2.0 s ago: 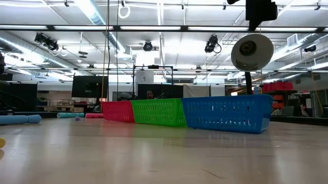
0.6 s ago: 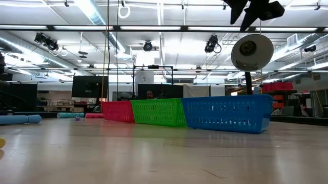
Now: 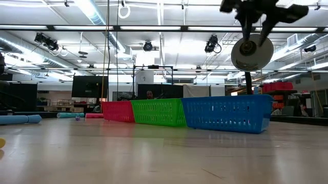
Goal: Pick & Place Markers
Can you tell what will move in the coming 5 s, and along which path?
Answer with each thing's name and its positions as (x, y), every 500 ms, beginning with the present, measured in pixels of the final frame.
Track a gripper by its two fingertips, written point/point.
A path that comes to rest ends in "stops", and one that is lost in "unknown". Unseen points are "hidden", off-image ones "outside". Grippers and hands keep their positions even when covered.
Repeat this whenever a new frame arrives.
pink marker: hidden hidden hidden hidden hidden hidden hidden hidden hidden (225, 17) (224, 8)
robot's right gripper: (246, 47)/(259, 49) (242, 81)/(260, 84) (238, 95)/(253, 98) (240, 112)/(255, 113) (241, 124)/(256, 125) (246, 124)/(254, 125) (253, 124)/(256, 124) (255, 107)/(257, 107) (239, 57)/(240, 58) (227, 19)/(227, 20) (228, 13)/(227, 13)

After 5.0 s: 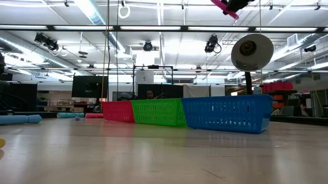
pink marker: (224, 8) (219, 14) (223, 34) (227, 53) (230, 73) (234, 101) (229, 108) hidden hidden hidden hidden
robot's right gripper: (228, 13)/(227, 13) (222, 24)/(221, 24) (213, 42)/(211, 42) (219, 57)/(218, 57) (228, 78)/(226, 77) (230, 102)/(229, 101) (225, 112)/(219, 110) (228, 112)/(215, 107) (227, 111)/(210, 105) (220, 81)/(205, 76) (190, 21)/(186, 25)

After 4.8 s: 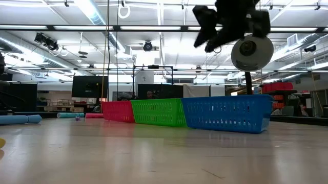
robot's left gripper: outside outside outside (104, 5)/outside (83, 47)/(99, 48) (70, 57)/(87, 61) (70, 81)/(87, 84) (70, 103)/(88, 104) (69, 115)/(87, 114) (64, 121)/(83, 120) (69, 121)/(83, 120)
robot's right gripper: (206, 50)/(196, 47) outside/(175, 0) outside outside outside outside outside outside outside stops

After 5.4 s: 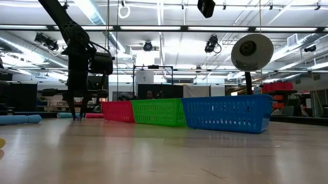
purple marker: (77, 118) (78, 113) (89, 87) (107, 54) (118, 31) hidden hidden hidden hidden hidden hidden
robot's left gripper: (75, 121)/(79, 121) (76, 114)/(79, 114) (81, 93)/(84, 93) (111, 55)/(113, 54) (128, 17)/(129, 15) outside outside outside outside outside outside

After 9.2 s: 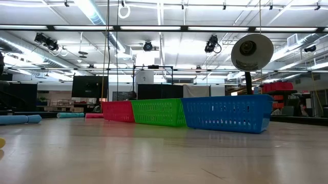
purple marker: hidden hidden hidden hidden hidden hidden (227, 35) (224, 62) (225, 88) (229, 112) hidden
robot's right gripper: outside outside outside outside outside (215, 7)/(216, 8) (211, 41)/(212, 41) (205, 61)/(205, 62) (210, 91)/(211, 92) (217, 118)/(217, 118) (214, 118)/(216, 118)

